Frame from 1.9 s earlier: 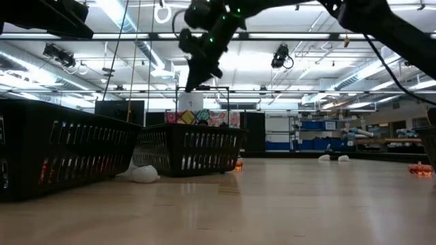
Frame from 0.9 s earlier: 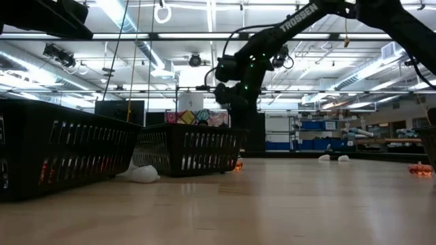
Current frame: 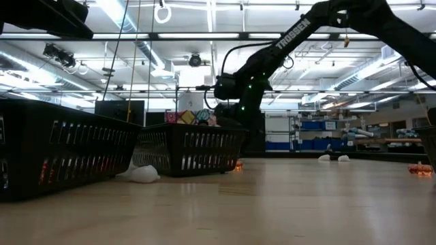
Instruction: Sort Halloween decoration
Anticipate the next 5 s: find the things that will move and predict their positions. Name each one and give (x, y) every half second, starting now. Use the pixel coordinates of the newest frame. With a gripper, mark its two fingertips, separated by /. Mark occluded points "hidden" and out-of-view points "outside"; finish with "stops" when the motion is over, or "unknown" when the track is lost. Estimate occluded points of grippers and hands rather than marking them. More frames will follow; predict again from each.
white ghost decoration: hidden hidden (248, 158) (247, 157) (252, 157) (256, 157) (260, 157) (262, 157) (257, 156) hidden hidden
robot's right gripper: (228, 158)/(235, 159) (231, 161)/(237, 162) (236, 160)/(237, 160) (237, 152)/(237, 152) (246, 158)/(250, 157) (249, 161)/(253, 160) (254, 149)/(261, 148) (260, 164)/(268, 162) (261, 164)/(264, 163) (257, 160)/(257, 160) (231, 152)/(237, 152)

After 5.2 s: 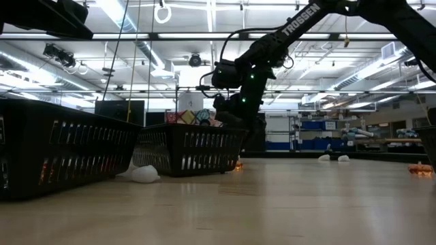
white ghost decoration: hidden hidden (239, 159) (242, 159) hidden (190, 111) hidden hidden hidden hidden hidden
robot's right gripper: (231, 152)/(237, 151) (232, 161)/(239, 160) (238, 162)/(241, 162) (240, 157)/(242, 157) (212, 130)/(214, 133) (178, 108)/(180, 113) (238, 122)/(238, 125) (292, 105)/(291, 108) (361, 124)/(369, 128) (429, 153)/outside (409, 157)/(429, 159)

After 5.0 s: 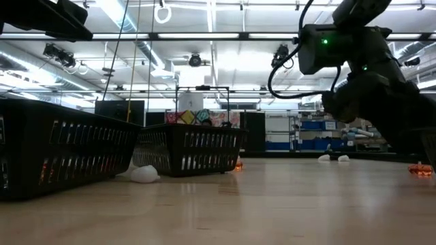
translucent orange pumpkin: (420, 169) (420, 169) (421, 169) (329, 140) (213, 104) (97, 69) hidden hidden hidden hidden hidden
robot's right gripper: (409, 157)/(429, 159) (421, 175)/outside (419, 177)/(433, 178) (370, 159)/(379, 161) (228, 87)/(235, 98) (84, 54)/(96, 70) (116, 44)/(131, 69) (126, 111)/(151, 118) (130, 181)/(155, 167) (124, 166)/(148, 155) (116, 177)/(134, 167)

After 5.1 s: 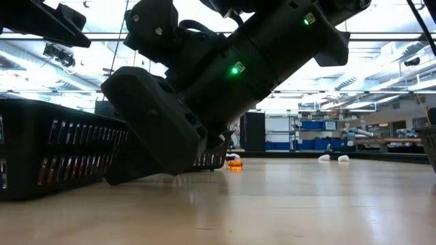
black plastic basket: (179, 149) (179, 149) (181, 149) (185, 149) stops
robot's left gripper: (89, 45)/(74, 39) (89, 45)/(74, 40) (89, 45)/(74, 40) (92, 44)/(77, 41) (106, 39)/(99, 40) (105, 45)/(98, 45) stops
robot's right gripper: (117, 179)/(133, 170) (141, 175)/(148, 170) (163, 88)/(168, 87) (186, 129)/(191, 126) (195, 118)/(199, 116) (217, 103)/(221, 102) (223, 139)/(232, 140) (242, 146)/(250, 145) (246, 151)/(251, 152) (232, 165)/(239, 164) (232, 169)/(236, 168)

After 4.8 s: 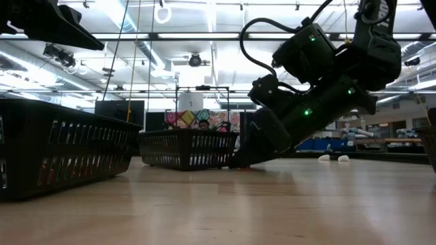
translucent orange pumpkin: (243, 164) hidden (225, 97) (103, 80) hidden hidden hidden hidden hidden hidden hidden
robot's left gripper: (103, 47)/(97, 46) (103, 47)/(97, 46) (105, 41)/(99, 39) (105, 35)/(98, 30) (88, 20)/(73, 7) (4, 92)/outside outside (13, 128)/outside (13, 139)/outside outside outside
robot's right gripper: (230, 168)/(236, 167) (237, 167)/(241, 167) (208, 89)/(210, 98) (64, 43)/(70, 58) (60, 49)/(74, 70) (165, 34)/(171, 40) outside (228, 9)/(233, 15) (227, 8)/(232, 14) (227, 4)/(231, 11) (227, 4)/(231, 11)

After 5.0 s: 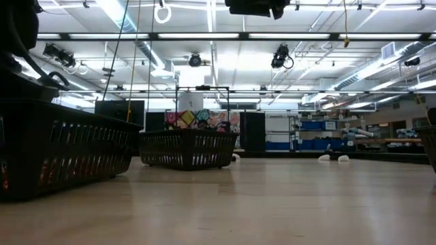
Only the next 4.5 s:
translucent orange pumpkin: hidden hidden hidden hidden hidden hidden (36, 98) (79, 80) hidden hidden
robot's left gripper: outside outside outside outside outside outside (55, 83)/(51, 80) (82, 93)/(71, 84) (63, 125)/(50, 128) (46, 149)/(29, 152)

